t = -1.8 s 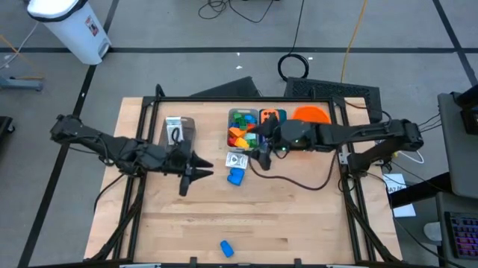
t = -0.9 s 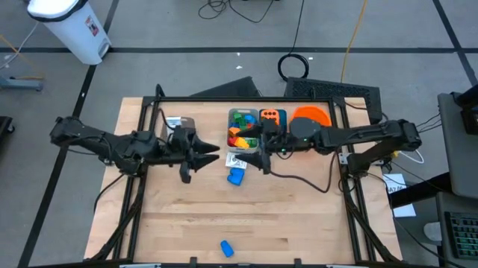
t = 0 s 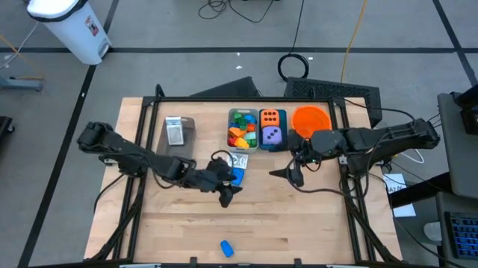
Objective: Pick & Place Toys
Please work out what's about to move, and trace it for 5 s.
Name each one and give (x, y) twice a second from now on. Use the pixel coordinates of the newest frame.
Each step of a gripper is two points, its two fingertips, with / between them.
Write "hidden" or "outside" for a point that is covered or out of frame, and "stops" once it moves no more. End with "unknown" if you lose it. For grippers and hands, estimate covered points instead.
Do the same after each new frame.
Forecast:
robot's left gripper: (238, 179)/(243, 189) (237, 175)/(244, 182) (241, 170)/(248, 177) (239, 178)/(252, 187) (241, 186)/(251, 196) (235, 179)/(247, 186) (230, 172)/(243, 179) (230, 171)/(243, 178) (227, 174)/(241, 181) (224, 175)/(238, 182) (223, 175)/(234, 182)
robot's right gripper: (269, 172)/(268, 151) (274, 172)/(273, 154) (277, 169)/(277, 150) (277, 167)/(277, 148) (277, 167)/(277, 148) (277, 165)/(277, 146) (276, 161)/(278, 142) stops

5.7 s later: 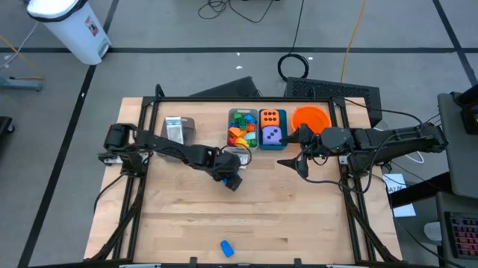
large blue toy block: (230, 176) (235, 153) (242, 127) (246, 123) (247, 128) stops
robot's left gripper: (224, 177)/(234, 184) (227, 144)/(237, 149) (231, 118)/(241, 125) (240, 125)/(250, 132) (241, 124)/(253, 134) (253, 123)/(264, 130) (253, 95)/(255, 108) (251, 144)/(245, 162) (247, 169)/(241, 183) (230, 149)/(224, 163) (224, 151)/(221, 167)

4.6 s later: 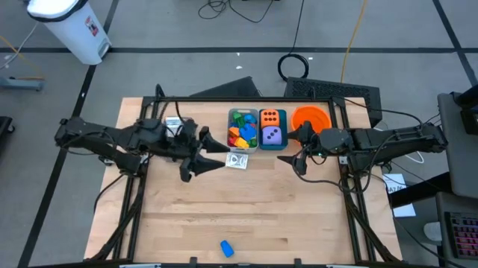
robot's left gripper: (230, 151)/(225, 165) (223, 150)/(220, 166) (230, 169)/(227, 185) (232, 179)/(232, 194) (225, 198)/(225, 213) (233, 227)/(230, 248) (231, 238)/(222, 255) (235, 240)/(224, 254) (237, 246)/(225, 257) stops
robot's right gripper: (277, 157)/(281, 138) (277, 157)/(281, 138) (277, 157)/(281, 138) (277, 156)/(281, 138) (270, 157)/(272, 140) (263, 190)/(261, 169) (269, 188)/(267, 165) (281, 186)/(283, 162) stops

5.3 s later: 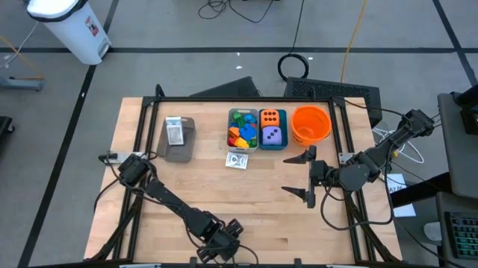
small blue toy block: hidden hidden hidden (248, 185) (254, 177) (256, 175) (256, 187) (234, 183) (220, 173) hidden hidden
robot's left gripper: (233, 243)/(221, 253) (231, 247)/(225, 253) (241, 226)/(238, 233) (250, 182)/(249, 190) (256, 173)/(256, 181) (258, 172)/(258, 180) (258, 173)/(258, 183) (256, 179)/(256, 185) (215, 170)/(216, 175) (214, 174)/(218, 183) (214, 168)/(220, 178)
robot's right gripper: (282, 187)/(283, 163) (282, 187)/(283, 163) (280, 183)/(283, 159) (276, 184)/(279, 160) (261, 195)/(264, 172) (258, 189)/(260, 174) (258, 183)/(259, 179) (259, 181)/(259, 180) (259, 187)/(259, 183) (260, 191)/(260, 179) (260, 192)/(260, 178)

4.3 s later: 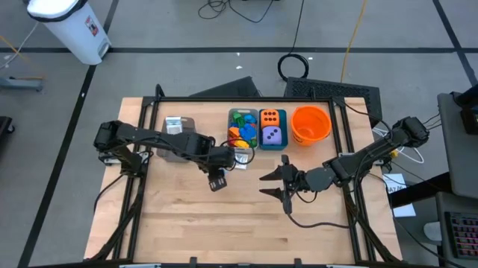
small blue toy block: hidden hidden hidden hidden (217, 159) (224, 141) (234, 118) (234, 120) stops
robot's left gripper: (216, 168)/(219, 176) (213, 172)/(219, 182) (214, 169)/(220, 178) (211, 171)/(217, 181) (213, 170)/(216, 175) (221, 129)/(223, 136) (229, 119)/(232, 124) (231, 118)/(238, 124) (236, 114)/(242, 120) (201, 92)/(204, 99) (202, 123)/(202, 130)
robot's right gripper: (259, 190)/(260, 180) (260, 192)/(260, 179) (259, 191)/(260, 177) (258, 186)/(259, 173) (255, 177)/(258, 165) (253, 164)/(256, 153) (252, 151)/(256, 141) (251, 157)/(252, 146) (253, 164)/(252, 153) (249, 172)/(249, 163) (236, 173)/(239, 164)

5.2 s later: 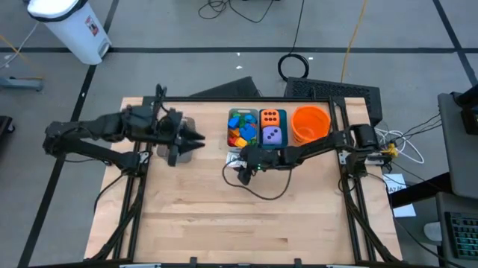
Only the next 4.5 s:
white playing card box: (237, 161) (237, 161) (237, 182) (241, 188) (241, 188) (241, 188) (245, 185) (253, 182) (262, 179) (266, 178)
robot's left gripper: (205, 138)/(205, 144) (207, 154)/(206, 160) stops
robot's right gripper: (233, 168)/(238, 160) (237, 169)/(243, 161) (240, 197)/(243, 188) (238, 196)/(242, 187) (241, 201)/(244, 192) (248, 201)/(251, 192) (254, 190)/(258, 181) (253, 175)/(258, 166) (252, 174)/(256, 164) (253, 181)/(256, 168)

